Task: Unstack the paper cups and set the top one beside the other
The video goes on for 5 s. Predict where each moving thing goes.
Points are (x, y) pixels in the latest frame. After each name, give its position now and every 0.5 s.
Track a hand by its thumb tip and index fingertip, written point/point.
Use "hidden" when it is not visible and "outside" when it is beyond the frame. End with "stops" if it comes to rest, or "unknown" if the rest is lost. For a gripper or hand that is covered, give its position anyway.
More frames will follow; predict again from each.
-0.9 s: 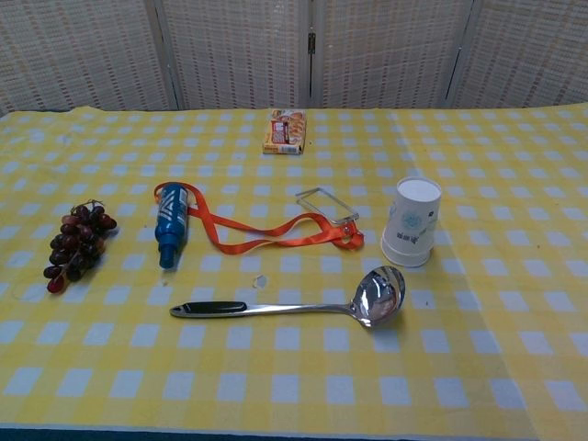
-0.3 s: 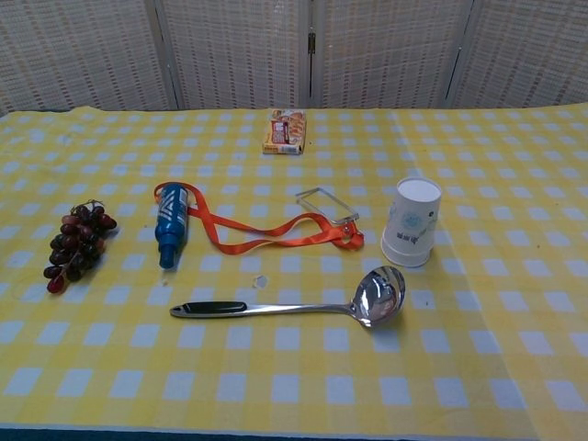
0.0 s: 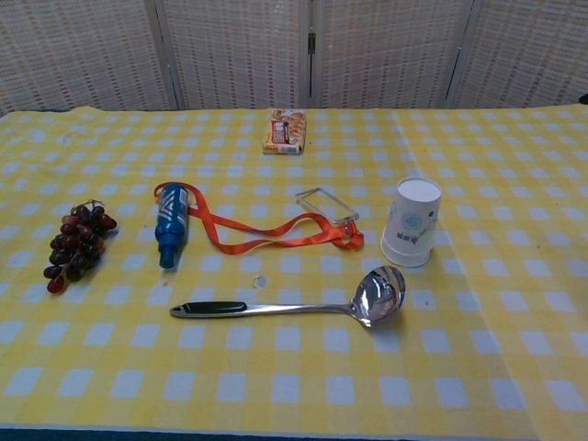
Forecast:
white paper cup with light blue print: (413, 218) (413, 218) (413, 218) (413, 218) (413, 218) (411, 216) (426, 172) (468, 187) (486, 209) (474, 221) (470, 222)
five-fingered robot hand: outside (475, 192)/(421, 130) (447, 212)/(396, 159) (438, 211)/(393, 175) (430, 207)/(394, 182) (427, 205)/(395, 185) (447, 160)/(412, 137) (491, 177)/(457, 153) (509, 199)/(477, 175) (503, 208)/(467, 177) (539, 178)/(501, 119)

